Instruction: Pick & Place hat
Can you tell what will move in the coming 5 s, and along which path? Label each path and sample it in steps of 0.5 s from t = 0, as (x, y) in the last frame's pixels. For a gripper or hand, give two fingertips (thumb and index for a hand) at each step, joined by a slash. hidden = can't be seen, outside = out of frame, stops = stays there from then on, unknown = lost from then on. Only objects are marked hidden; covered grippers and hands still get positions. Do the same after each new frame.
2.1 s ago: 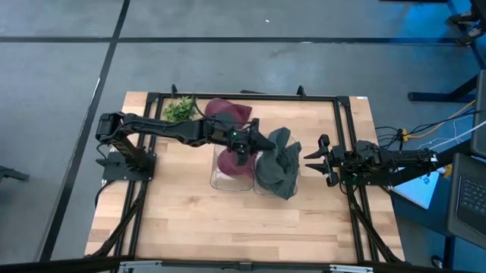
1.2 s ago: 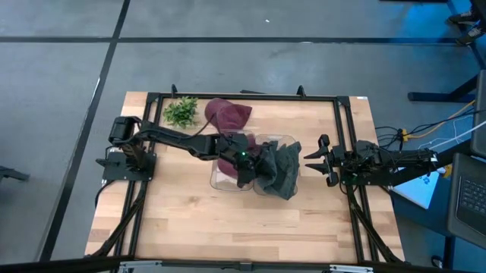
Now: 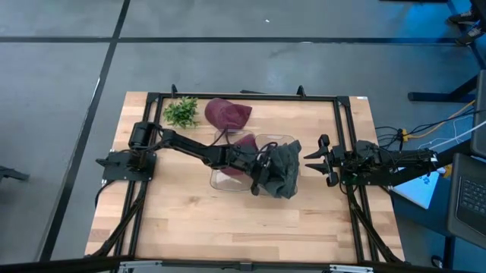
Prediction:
human hand: outside outside outside outside outside outside (185, 268)/(194, 265) (190, 266)/(201, 260) (194, 265)/(206, 256) (196, 265)/(209, 254) (198, 265)/(210, 252)
robot's left gripper: (286, 175)/(284, 179) (286, 162)/(282, 174) (268, 153)/(265, 165) (239, 127)/(237, 138) (230, 111)/(230, 122) (227, 103)/(228, 113) (223, 96)/(225, 106) (229, 112)/(230, 121) (227, 117)/(227, 125) (226, 120)/(227, 127) (226, 124)/(226, 125)

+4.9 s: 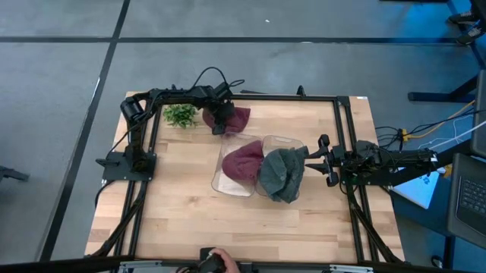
maroon hat: (226, 118) (224, 121) (223, 124) (222, 126) (222, 126) (222, 126) (222, 125) (221, 122) (221, 109) (226, 105) (232, 103)
human hand: (198, 265)/(210, 252) (197, 267)/(207, 255) (195, 269)/(203, 259) (194, 271)/(200, 262) outside outside outside outside outside outside outside
robot's left gripper: (226, 123)/(226, 125) (225, 120)/(225, 120) (219, 130)/(219, 130) (220, 127)/(220, 131) (219, 128)/(216, 135) (218, 133)/(213, 140) (220, 132)/(216, 138) (217, 132)/(217, 132) (222, 116)/(222, 116) (228, 103)/(228, 103) (231, 98)/(231, 98)

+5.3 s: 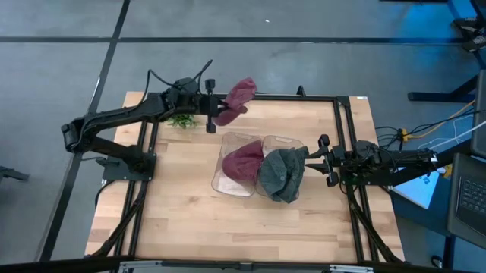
maroon hat: (235, 102) (245, 128) (246, 144) (249, 151) (251, 152) (247, 155) (241, 155) (234, 161) (231, 163) stops
maroon hat: (243, 162) (243, 162) (243, 162) (243, 162) (243, 162) (243, 162) (240, 162) (232, 167) (228, 170) stops
clear plastic container: (238, 165) (238, 165) (238, 165) (238, 165) (238, 165) (238, 165) (235, 164) (225, 168) (221, 170) stops
robot's left gripper: (234, 106)/(234, 106) (240, 135)/(240, 135) (238, 153)/(238, 153) (244, 159)/(244, 159) (250, 161)/(250, 161) (243, 165)/(243, 165) (237, 168)/(237, 168) (230, 178)/(230, 179) (231, 175)/(229, 181) (225, 163)/(223, 173) (213, 154)/(212, 165)

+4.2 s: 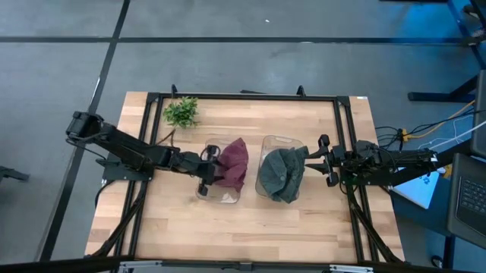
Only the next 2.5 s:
robot's left gripper: (230, 169)/(228, 177) (220, 161)/(219, 171) (206, 148)/(205, 159) (182, 144)/(181, 156) (175, 143)/(174, 154) (189, 144)/(188, 154)

